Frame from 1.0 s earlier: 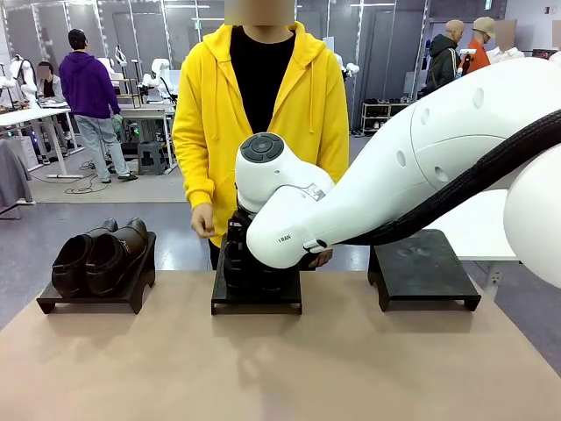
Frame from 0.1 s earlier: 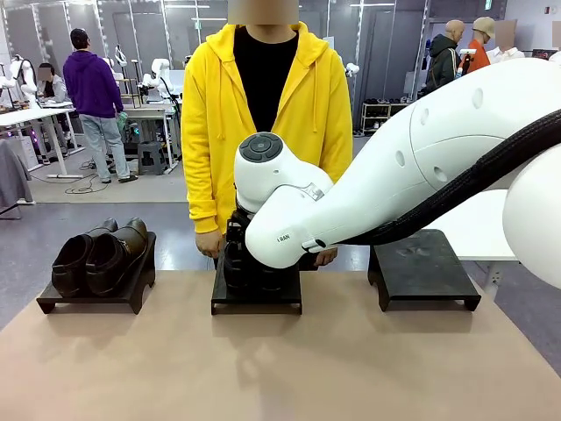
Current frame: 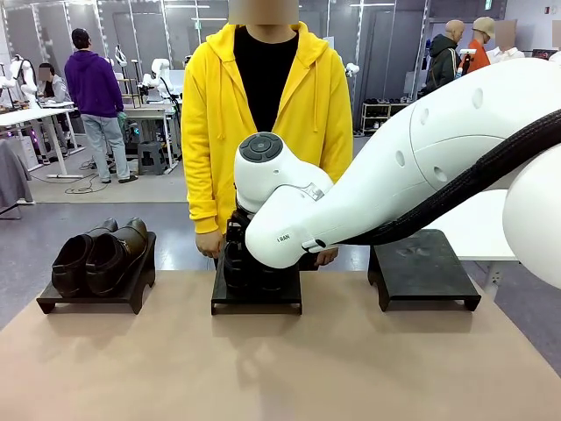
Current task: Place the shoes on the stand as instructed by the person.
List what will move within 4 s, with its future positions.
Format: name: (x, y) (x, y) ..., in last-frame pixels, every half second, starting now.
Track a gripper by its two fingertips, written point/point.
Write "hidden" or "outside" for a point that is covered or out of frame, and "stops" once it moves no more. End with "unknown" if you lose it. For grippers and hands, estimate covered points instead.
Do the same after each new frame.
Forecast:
robot's right gripper: (276, 246)/(241, 245) (272, 245)/(236, 242) (286, 238)/(249, 223) (375, 243)/(351, 208) (473, 272)/(465, 225) (500, 295)/(501, 249) (538, 300)/(541, 254) outside outside

